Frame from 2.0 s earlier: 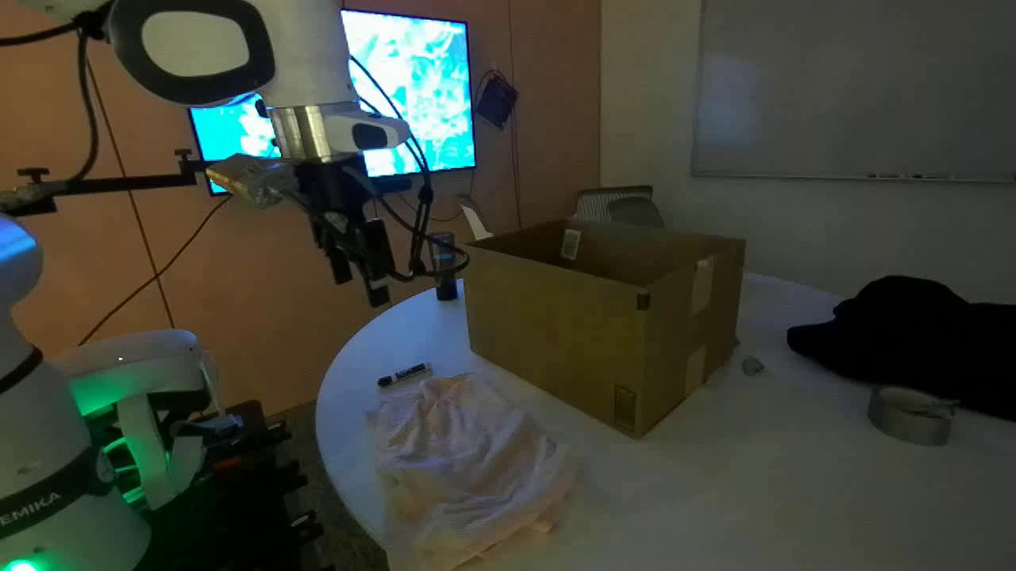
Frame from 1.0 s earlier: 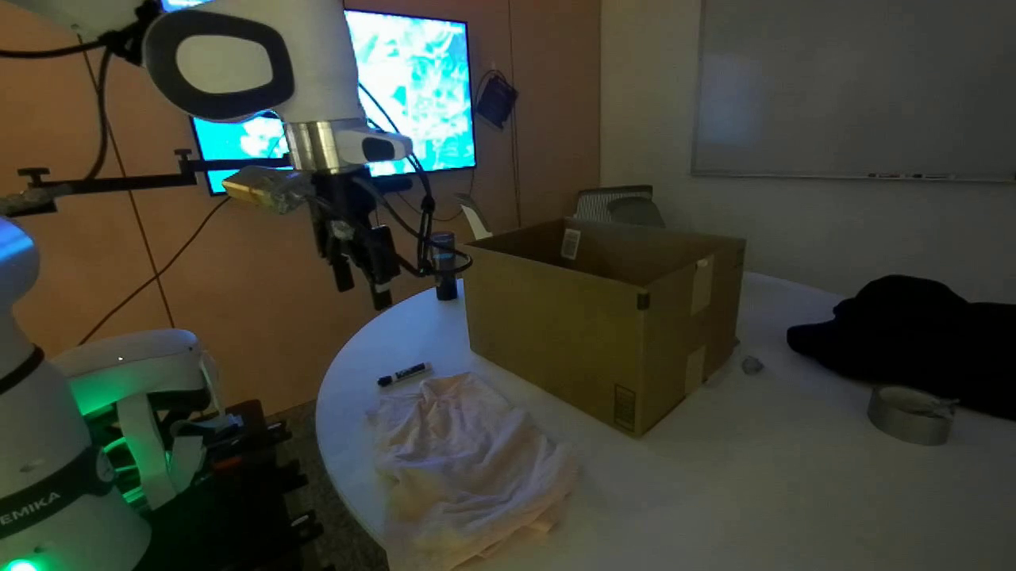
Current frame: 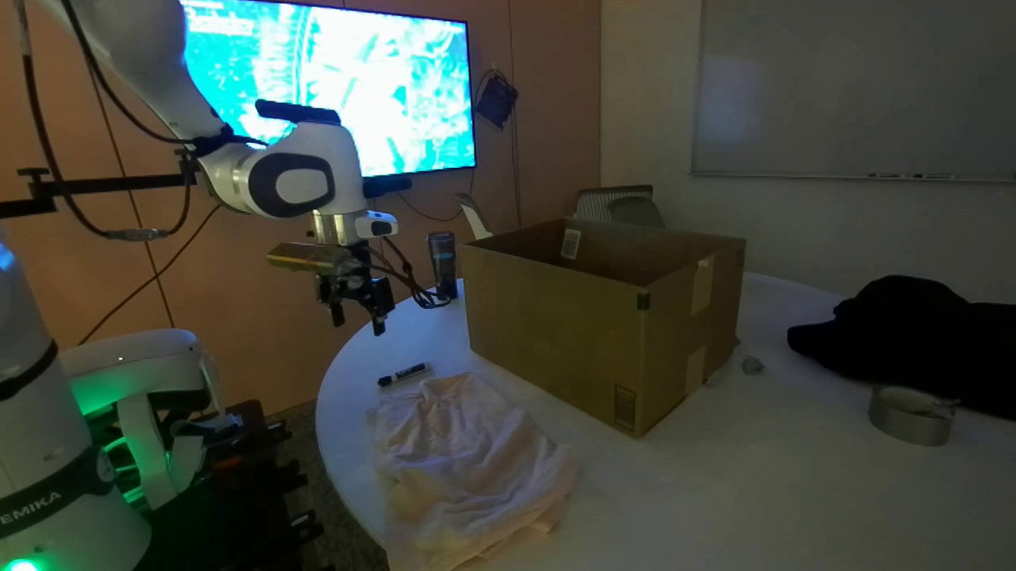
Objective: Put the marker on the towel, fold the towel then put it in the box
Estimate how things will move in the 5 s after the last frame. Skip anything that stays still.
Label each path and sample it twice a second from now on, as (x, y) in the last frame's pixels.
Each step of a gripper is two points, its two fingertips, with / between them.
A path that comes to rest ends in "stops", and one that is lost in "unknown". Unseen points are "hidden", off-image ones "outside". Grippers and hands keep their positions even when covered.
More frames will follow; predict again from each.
black and white marker: (405, 374) (405, 374) (405, 374) (405, 374) (405, 374) (405, 374) (404, 372) (403, 372) (398, 366) (411, 365) (424, 382)
gripper: (380, 333)/(342, 326) (362, 332)/(325, 324) (368, 340)/(337, 329) (386, 360)/(359, 350) (399, 370)/(373, 361) (409, 374)/(383, 365) (407, 378)/(390, 372) (405, 378)/(398, 376) (400, 375)/(393, 372) (411, 368)/(404, 365) (444, 401)/(438, 397)

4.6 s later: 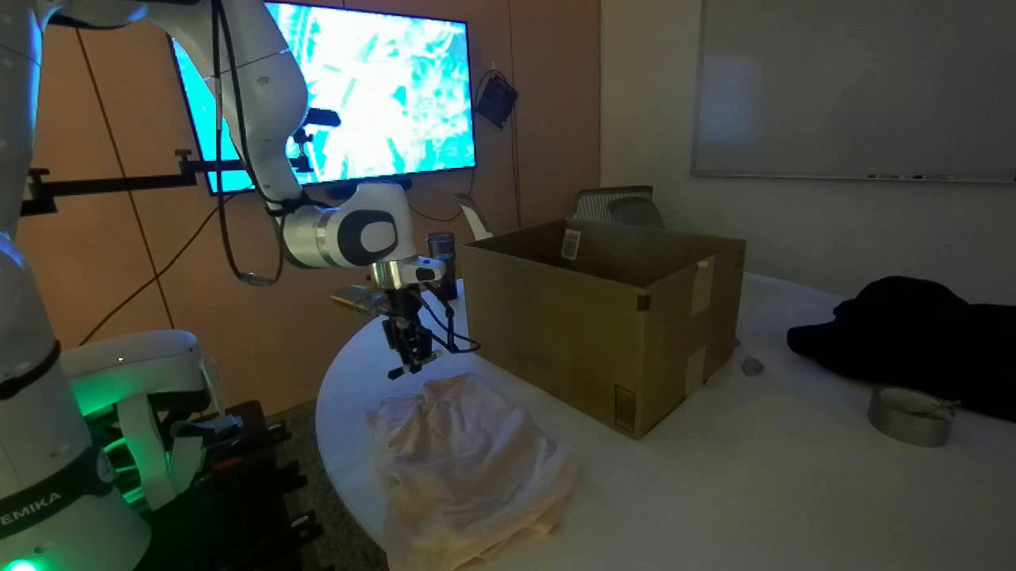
black and white marker: (414, 365) (427, 386) (439, 408) (451, 428) stops
gripper: (417, 372)/(411, 369) (448, 411)/(443, 406) (454, 443)/(449, 437) (463, 446)/(450, 429) (457, 428)/(440, 409) (430, 401)/(411, 385) (412, 396)/(392, 380) (419, 409)/(400, 394) (421, 407)/(411, 399) (423, 402)/(421, 400) (432, 393)/(430, 391)

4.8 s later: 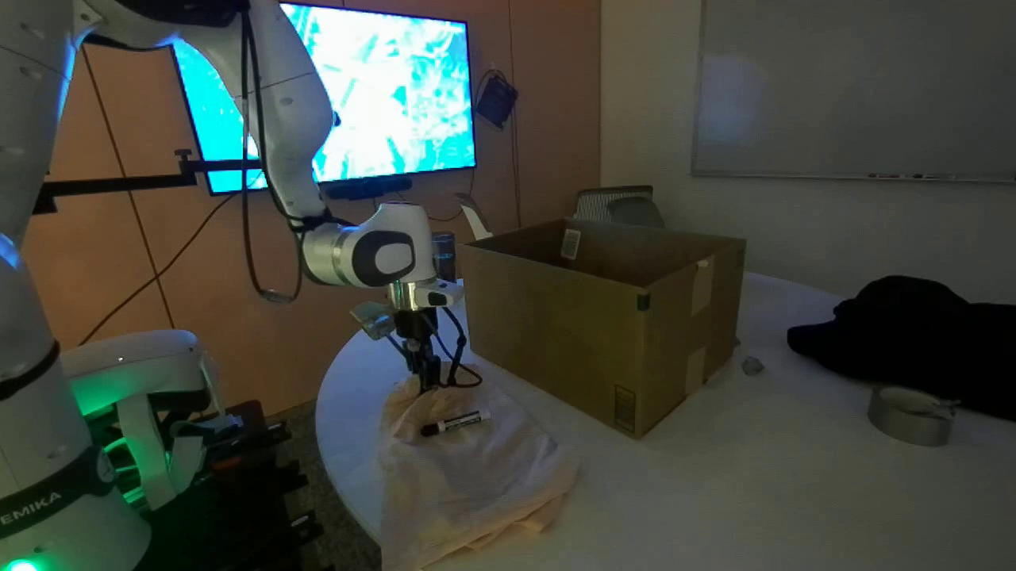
pale peach towel: (467, 469) (468, 474) (469, 479) (470, 484) (470, 484) (471, 485) (472, 487) (483, 494) (505, 495) (518, 490) (520, 480)
gripper: (427, 397)/(424, 394) (445, 400)/(443, 397) (459, 428)/(457, 424) (469, 455)/(461, 437) (497, 483)/(482, 449) (508, 514)/(486, 472) (500, 544)/(474, 496) (524, 561)/(499, 519) (559, 537)/(549, 524) (567, 513)/(566, 512) (573, 486)/(571, 485)

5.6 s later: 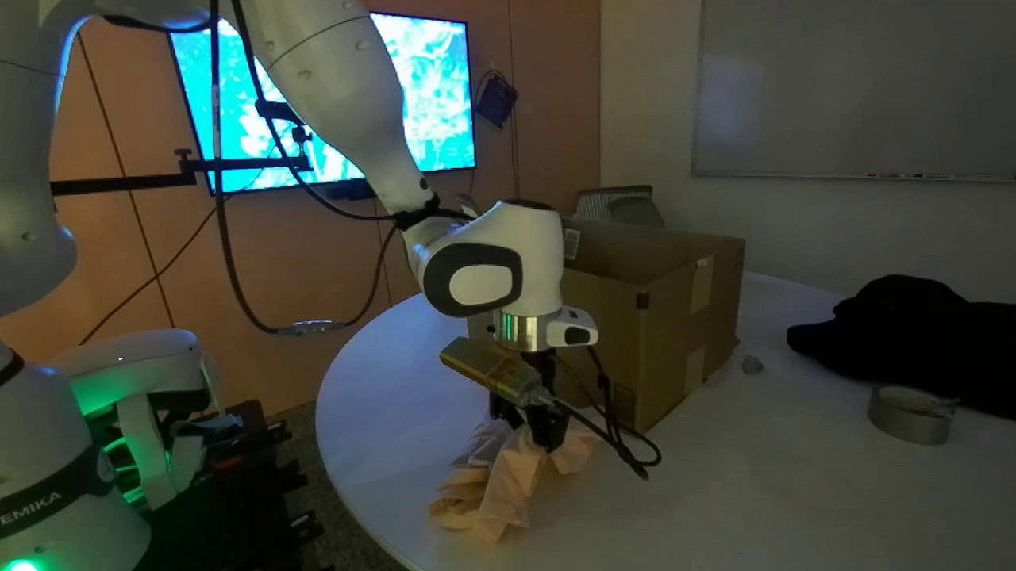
pale peach towel: (506, 466) (478, 448) (459, 448) (452, 452) (452, 452) (452, 452) (453, 454) (454, 457) (454, 456) (453, 444) (451, 416)
gripper: (528, 455)/(527, 454) (471, 428)/(470, 428) (440, 433)/(424, 426) (434, 425)/(394, 411) (445, 410)/(400, 399) (470, 422)/(423, 414) (481, 440)/(435, 429) (486, 457)/(445, 443) (476, 459)/(458, 453) (461, 445)/(461, 445) (460, 419)/(459, 419)

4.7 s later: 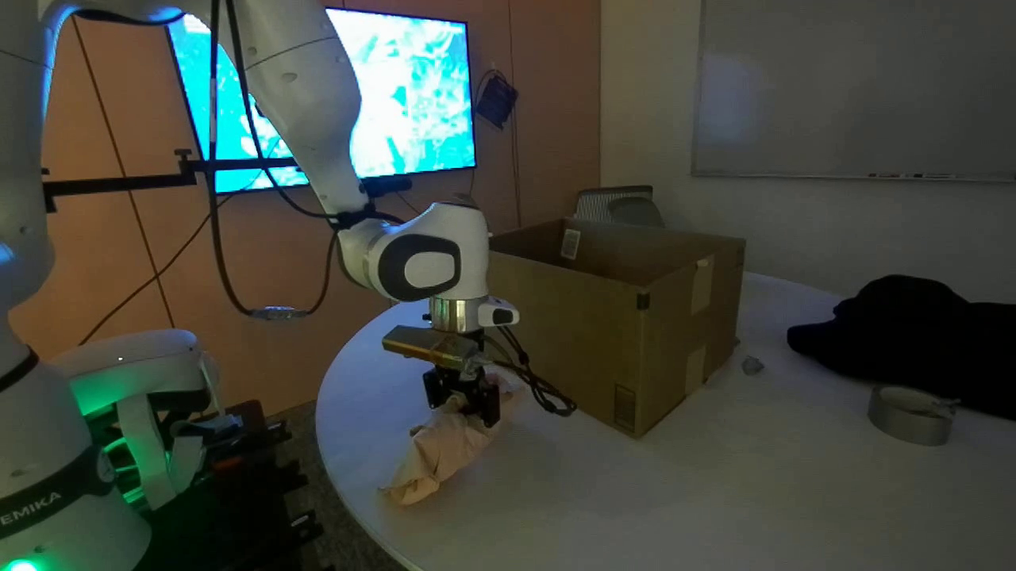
pale peach towel: (452, 435) (450, 399) (440, 351) (448, 315) (463, 285) (479, 258) (500, 250) (517, 253) (526, 251) (532, 252) (538, 251)
gripper: (461, 433)/(460, 433) (458, 401)/(458, 401) (451, 349)/(450, 349) (445, 297)/(445, 297) (462, 271)/(461, 271) (487, 255)/(487, 255) (509, 248)/(509, 248) (523, 252)/(523, 252) (533, 251)/(533, 251) (539, 251)/(539, 251) (545, 252)/(545, 252)

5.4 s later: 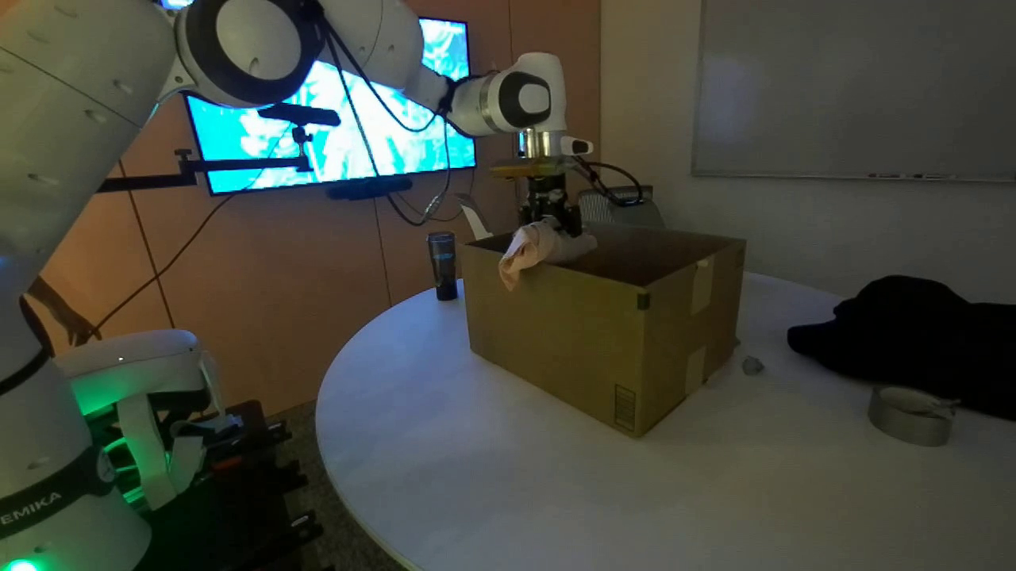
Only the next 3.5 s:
pale peach towel: (543, 249) (561, 246) (576, 246) (578, 251) hidden hidden hidden hidden
gripper: (553, 252)/(553, 252) (571, 246)/(571, 246) (579, 248)/(578, 248) (583, 256)/(576, 256) (593, 250)/(567, 250) (592, 223)/(560, 226) (571, 201)/(537, 206) (523, 206)/(490, 207)

